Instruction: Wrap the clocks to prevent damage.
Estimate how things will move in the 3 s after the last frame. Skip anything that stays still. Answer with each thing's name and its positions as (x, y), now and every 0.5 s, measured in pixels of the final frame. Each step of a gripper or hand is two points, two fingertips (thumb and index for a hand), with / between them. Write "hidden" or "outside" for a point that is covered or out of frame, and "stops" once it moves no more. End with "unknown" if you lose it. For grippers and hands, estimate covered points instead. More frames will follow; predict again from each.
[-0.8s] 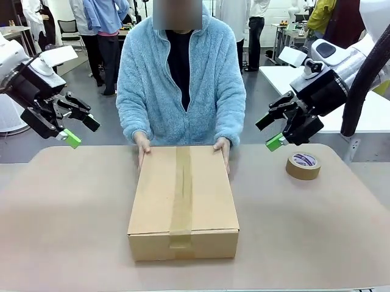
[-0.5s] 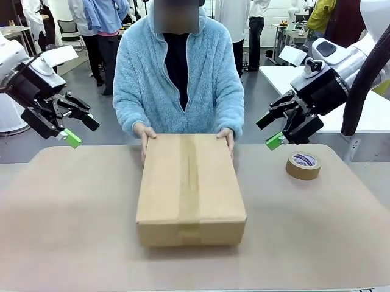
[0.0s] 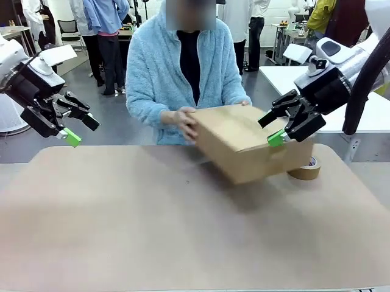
taped cardboard box: (250, 143) (292, 107) (312, 96) (329, 92) (338, 99) stops
human hand on the left: (195, 110)/(196, 123) (249, 93)/(261, 102) (284, 88)/(297, 94) (313, 87)/(324, 93) (326, 95)/(333, 103) (320, 102)/(328, 110) (319, 102)/(328, 110)
human hand on the right: (242, 103)/(254, 113) (257, 84)/(272, 86) (276, 77)/(286, 81) (295, 75)/(300, 80) (308, 80)/(312, 87) (306, 84)/(311, 92) (306, 84)/(311, 92)
robot's left gripper: (80, 145)/(98, 129) (68, 115)/(86, 104) (56, 103)/(70, 92) (54, 105)/(63, 92) stops
robot's right gripper: (261, 125)/(269, 143) (280, 99)/(290, 110) (300, 106)/(312, 115) stops

